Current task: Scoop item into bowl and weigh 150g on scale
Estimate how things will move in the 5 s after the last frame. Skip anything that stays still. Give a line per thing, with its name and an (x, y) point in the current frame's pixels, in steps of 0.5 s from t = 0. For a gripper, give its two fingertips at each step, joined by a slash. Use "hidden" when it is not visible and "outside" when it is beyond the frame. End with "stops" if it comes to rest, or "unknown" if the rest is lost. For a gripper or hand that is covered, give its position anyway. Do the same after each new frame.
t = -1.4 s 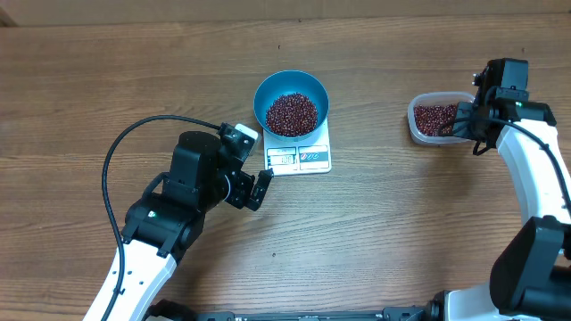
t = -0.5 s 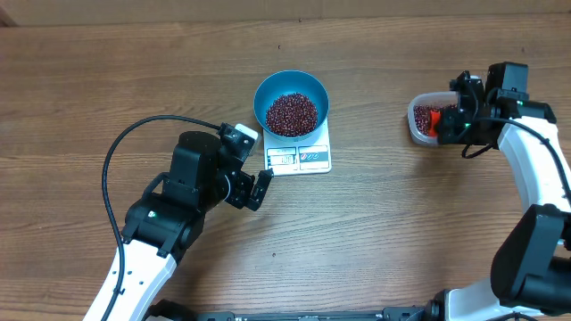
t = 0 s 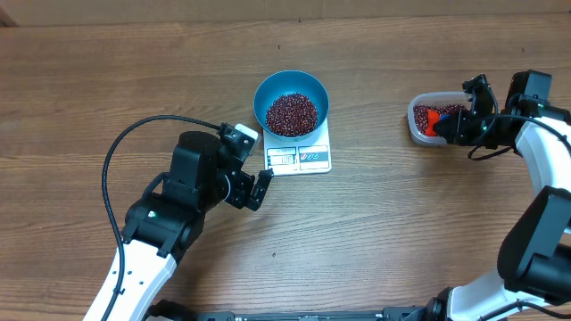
red scoop with blue handle: (440, 123) (441, 122) (443, 120) (443, 119) (444, 120) (448, 118) (455, 110) (454, 100) (429, 97) (386, 99) (343, 100)
robot's right gripper: (437, 129)/(437, 129) (437, 128)/(437, 128) (443, 126)/(443, 126) (452, 131)/(452, 131) (454, 132)/(454, 132) (459, 126)/(459, 126) (472, 123)/(472, 123) (475, 114)/(475, 114) (440, 110)/(440, 110) (381, 113)/(381, 113) (362, 107)/(362, 107)

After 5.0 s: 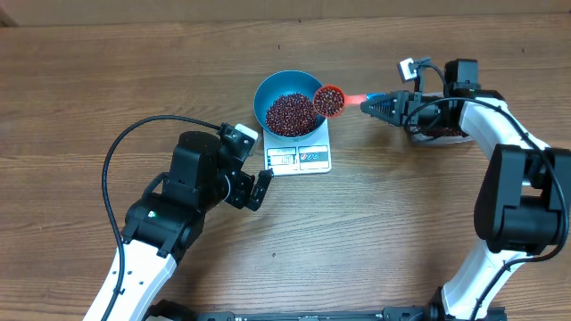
red scoop with blue handle: (343, 100) (329, 99) (314, 99) (306, 96) (306, 90) (306, 85) (307, 83) (308, 86) (322, 82) (314, 91) (305, 100)
robot's right gripper: (362, 107)/(362, 107) (338, 102)/(338, 102) (325, 103)/(325, 103) (325, 103)/(325, 103) (326, 94)/(326, 94) (326, 86)/(326, 86) (326, 86)/(326, 86) (328, 91)/(328, 91) (340, 88)/(340, 88) (317, 104)/(317, 104) (317, 110)/(317, 110)

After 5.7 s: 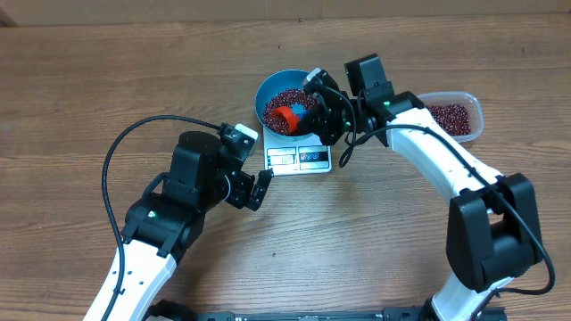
red scoop with blue handle: (289, 118) (302, 104) (306, 99) (310, 95) stops
robot's right gripper: (304, 123)/(304, 123) (322, 107)/(322, 107) (325, 104)/(325, 104) (328, 93)/(328, 93) stops

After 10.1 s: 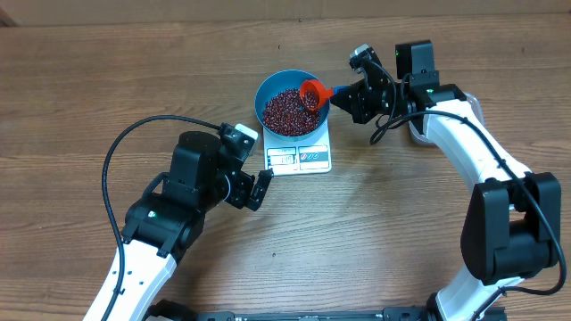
red scoop with blue handle: (320, 94) (315, 96) (317, 97) (387, 89) (464, 84) (482, 98) (472, 107) hidden hidden hidden (434, 124)
robot's right gripper: (336, 98)/(336, 98) (332, 101)/(332, 101) (334, 101)/(334, 101) (392, 81)/(392, 81) (488, 98)/(488, 98) (495, 108)/(495, 108) (480, 116)/(480, 116) (480, 118)/(480, 118) (453, 119)/(453, 119) (426, 122)/(463, 137) (436, 141)/(479, 156)

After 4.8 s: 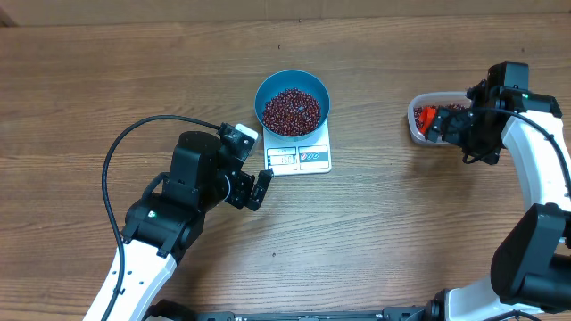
robot's left gripper: (228, 150)/(269, 173) (228, 150)/(269, 173) (228, 150)/(269, 173) (228, 150)/(269, 173) (228, 150)/(269, 173) (228, 150)/(269, 173) (228, 150)/(269, 173) (230, 153)/(272, 170) (250, 163)/(290, 174) (253, 165)/(297, 173) (250, 164)/(293, 168)
robot's right gripper: (429, 137)/(470, 152) (436, 140)/(479, 152) (435, 137)/(479, 146) (450, 138)/(501, 140) stops

